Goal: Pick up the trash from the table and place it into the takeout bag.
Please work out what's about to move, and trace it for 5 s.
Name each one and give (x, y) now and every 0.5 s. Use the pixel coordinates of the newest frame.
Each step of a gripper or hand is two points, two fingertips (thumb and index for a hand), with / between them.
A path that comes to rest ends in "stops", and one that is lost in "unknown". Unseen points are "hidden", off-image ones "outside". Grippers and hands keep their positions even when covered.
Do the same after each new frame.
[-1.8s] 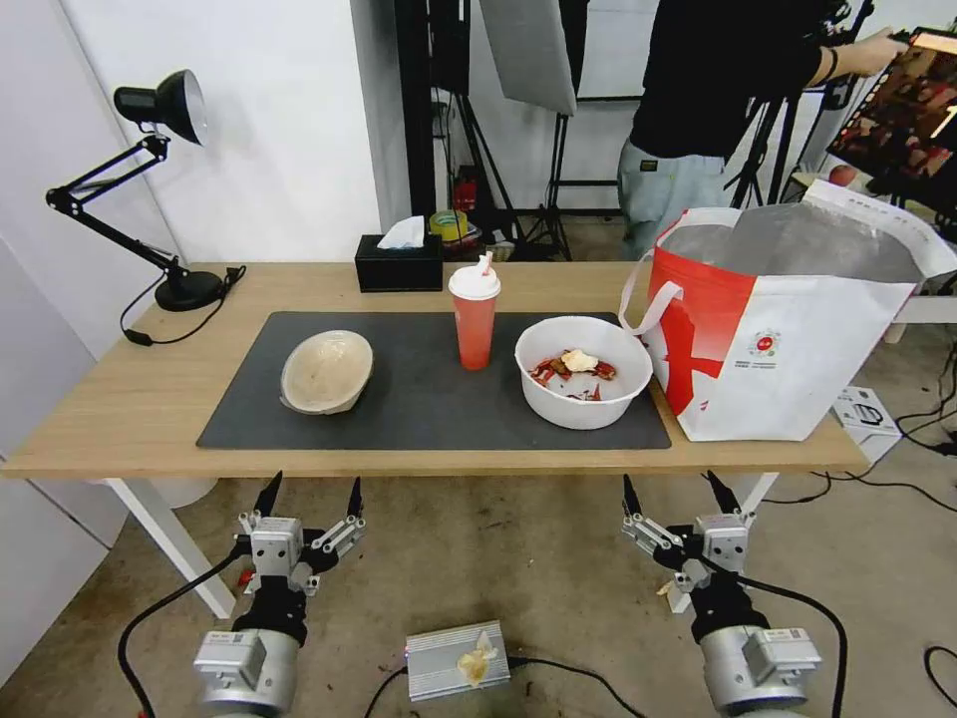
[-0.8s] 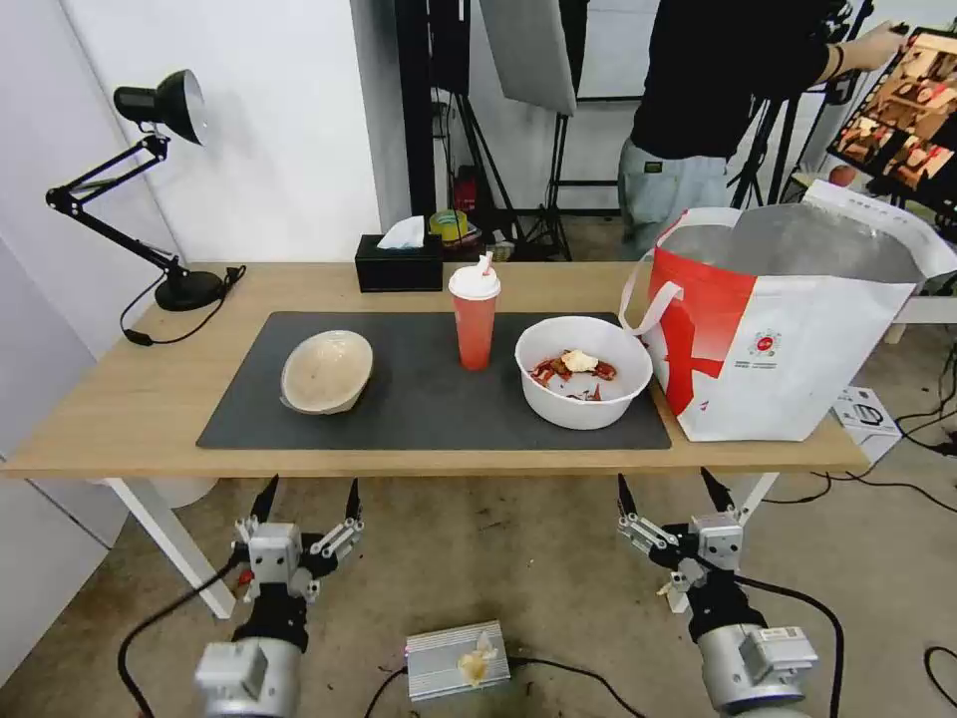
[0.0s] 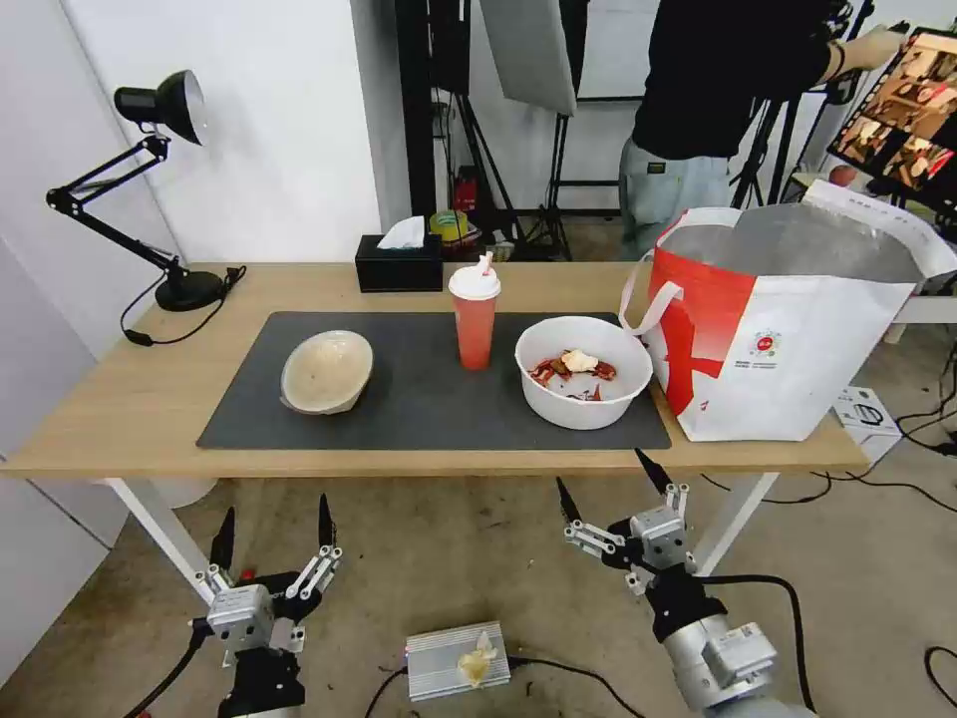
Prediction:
person's hand: (890, 22)/(906, 39) (893, 21)/(911, 34) (900, 19)/(921, 28) (910, 14)/(932, 20) (931, 11)/(947, 18) (945, 9)/(955, 18) outside outside outside outside outside
robot's right gripper: (639, 451)/(560, 479) (636, 445)/(558, 472) (628, 410)/(554, 445) (623, 364)/(554, 407) (620, 333)/(565, 389) (617, 329)/(580, 390) (602, 341)/(580, 405) (589, 342)/(577, 406) (586, 346)/(577, 409) (570, 381)/(572, 440) (569, 374)/(569, 432)

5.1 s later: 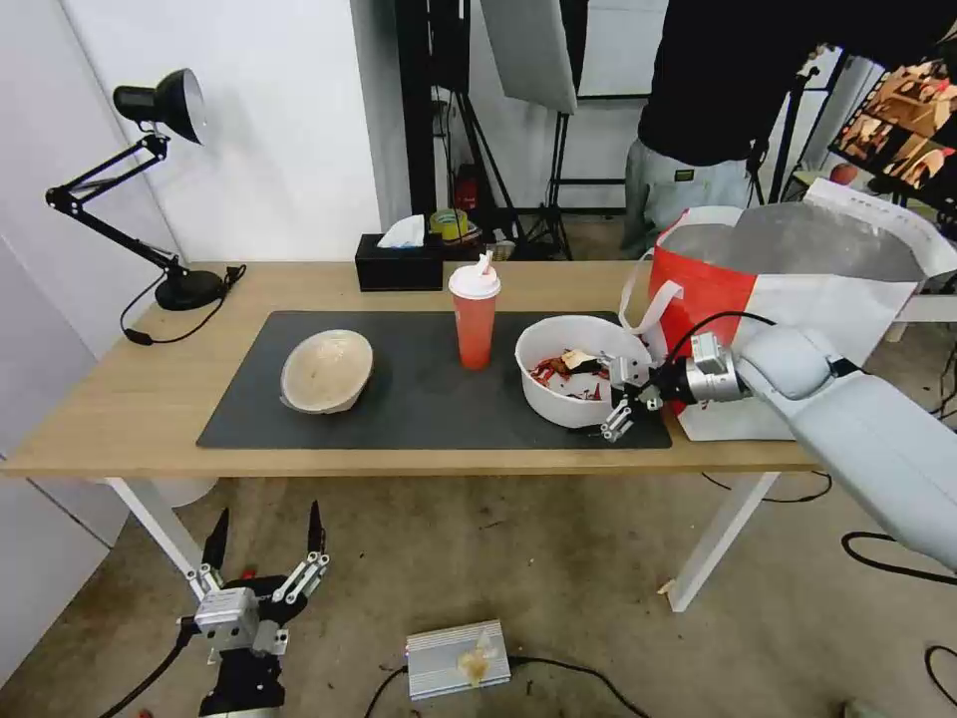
white plastic bowl with food scraps: (583, 372) (585, 368) (587, 364) (570, 343) (565, 337) (563, 341) (563, 332) (565, 319) (566, 306) (578, 251) (602, 188)
robot's left gripper: (224, 517)/(317, 507) (225, 519)/(317, 509) (227, 523)/(318, 512) (228, 522)/(319, 511) (228, 522)/(320, 511) (232, 525)/(324, 514) (235, 525)/(329, 515) stops
robot's right gripper: (570, 373)/(570, 431) (575, 372)/(574, 428) (573, 383)/(572, 425) (571, 400)/(570, 414) (573, 401)/(573, 401) (572, 397)/(572, 397) (573, 390)/(573, 390) (586, 381)/(586, 381) (584, 365)/(584, 365) (586, 321)/(586, 321) (612, 251)/(612, 251)

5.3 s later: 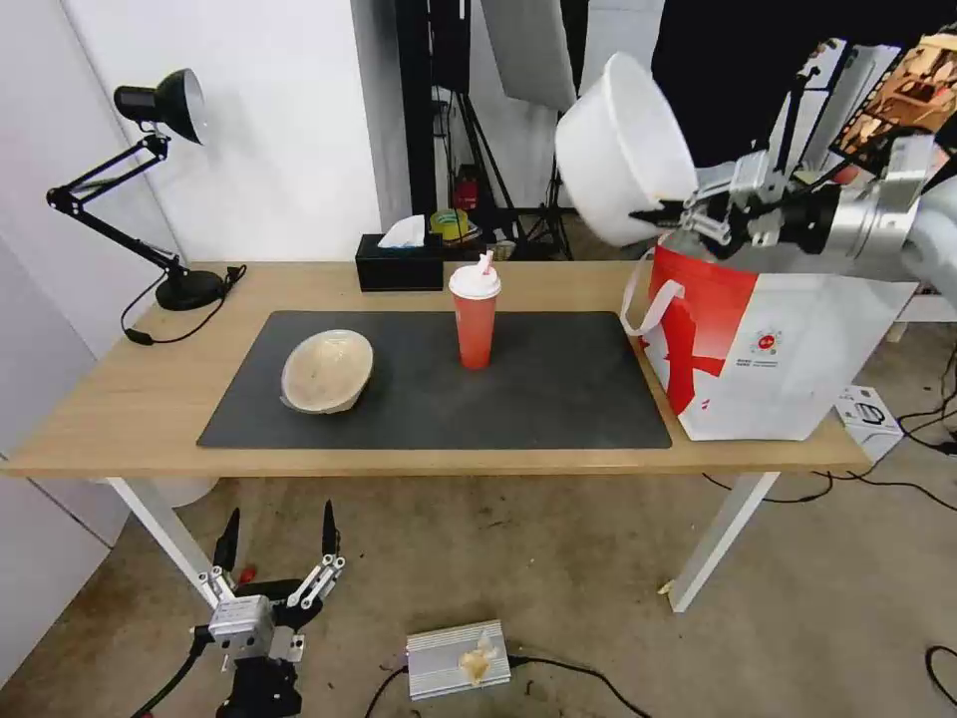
white plastic bowl with food scraps: (625, 151) (679, 114) (738, 119) (759, 166) (754, 188) (745, 206) hidden hidden hidden (728, 317) hidden
robot's right gripper: (635, 211)/(635, 212) (686, 162)/(686, 162) (741, 181)/(741, 181) (752, 220)/(752, 220) (752, 223)/(752, 223) (738, 254)/(738, 254) (740, 256)/(740, 256) (738, 255)/(735, 260) (751, 234)/(729, 271) (763, 216)/(727, 274) (793, 121)/(726, 174)

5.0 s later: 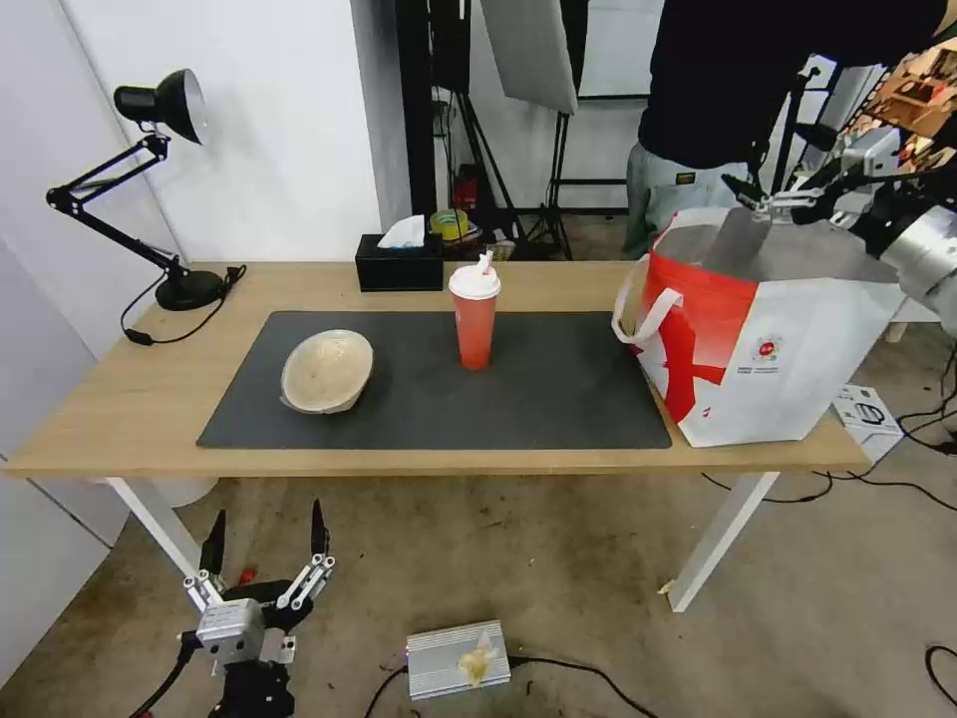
person's hand: outside outside outside (914, 9)/(935, 19) (907, 21)/(926, 32) (900, 32)/(917, 45) (895, 35)/(913, 48) (895, 26)/(914, 37) (896, 17)/(917, 28) (904, 15)/(928, 24) (915, 15)/(938, 22)
robot's left gripper: (220, 519)/(318, 505) (219, 521)/(317, 506) (205, 514)/(305, 498) (210, 513)/(308, 496) (207, 514)/(305, 497) (210, 515)/(306, 498) (211, 516)/(306, 500) (207, 516)/(302, 498) (206, 518)/(300, 500) (201, 520)/(296, 501) (197, 523)/(292, 503)
robot's right gripper: (793, 121)/(726, 174) (800, 79)/(723, 118) (737, 191)/(650, 204) (696, 357)/(613, 363) (683, 434)/(603, 441) (672, 459)/(593, 468) (667, 470)/(589, 480) (621, 437)/(546, 454) (560, 380)/(490, 412) (523, 337)/(457, 366) (510, 315)/(446, 337)

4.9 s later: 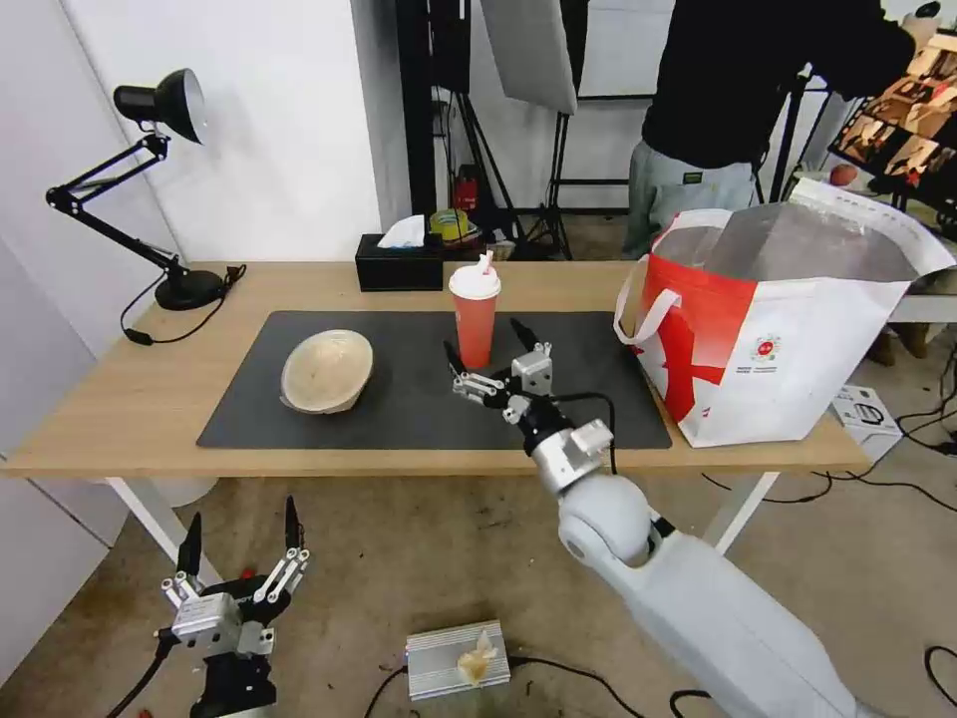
person's hand: (914, 15)/(936, 22) (923, 15)/(947, 22) (933, 16)/(952, 23) (941, 16)/(955, 24) outside outside outside outside outside outside outside
robot's left gripper: (196, 522)/(292, 503) (201, 523)/(295, 503) (205, 522)/(298, 503) (213, 525)/(305, 505) (219, 526)/(310, 507) stops
robot's right gripper: (511, 318)/(447, 341) (514, 302)/(452, 321) (519, 300)/(460, 315) (537, 301)/(480, 312) (528, 301)/(474, 313) (519, 304)/(465, 319) (516, 307)/(466, 323) (509, 307)/(460, 322) (504, 310)/(456, 326) (501, 306)/(455, 321) (490, 300)/(464, 309)

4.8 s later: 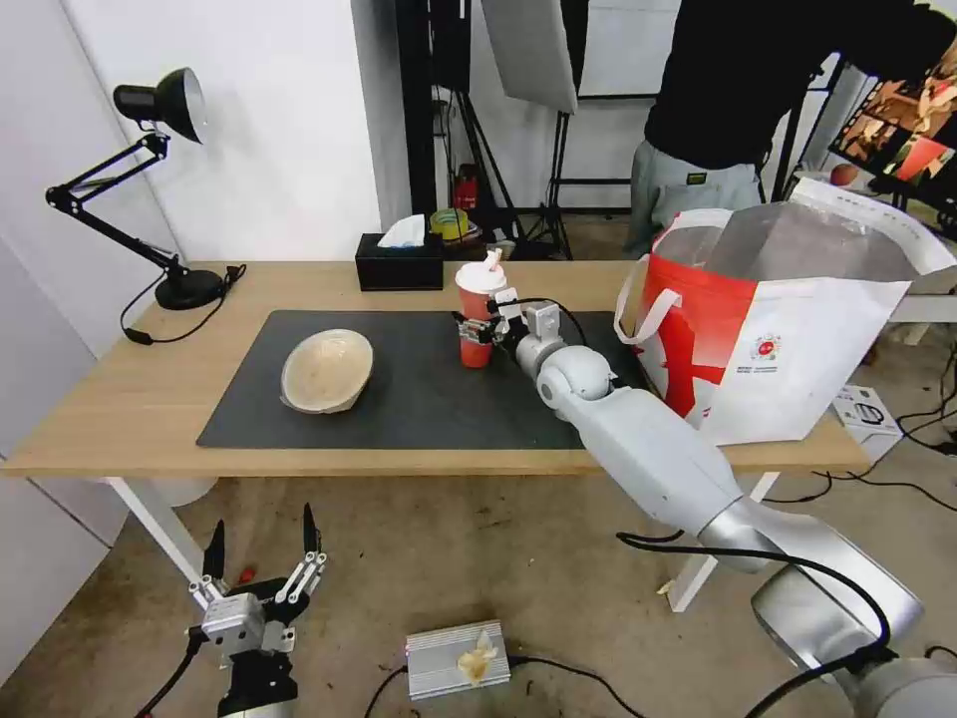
red cup with white lid: (478, 310) (490, 289) (555, 227) (619, 165) (745, 111) (750, 146) (756, 181) (762, 213) (764, 235) (756, 244) (754, 255)
robot's right gripper: (491, 301)/(455, 313) (489, 281)/(477, 285) (519, 223)/(516, 224) (608, 160)/(604, 161) (726, 112)/(721, 113) (763, 126)/(759, 127) (756, 179)/(753, 181) (746, 221)/(743, 224) (749, 237)/(747, 240) (747, 243)/(746, 246) (756, 229)/(734, 264)

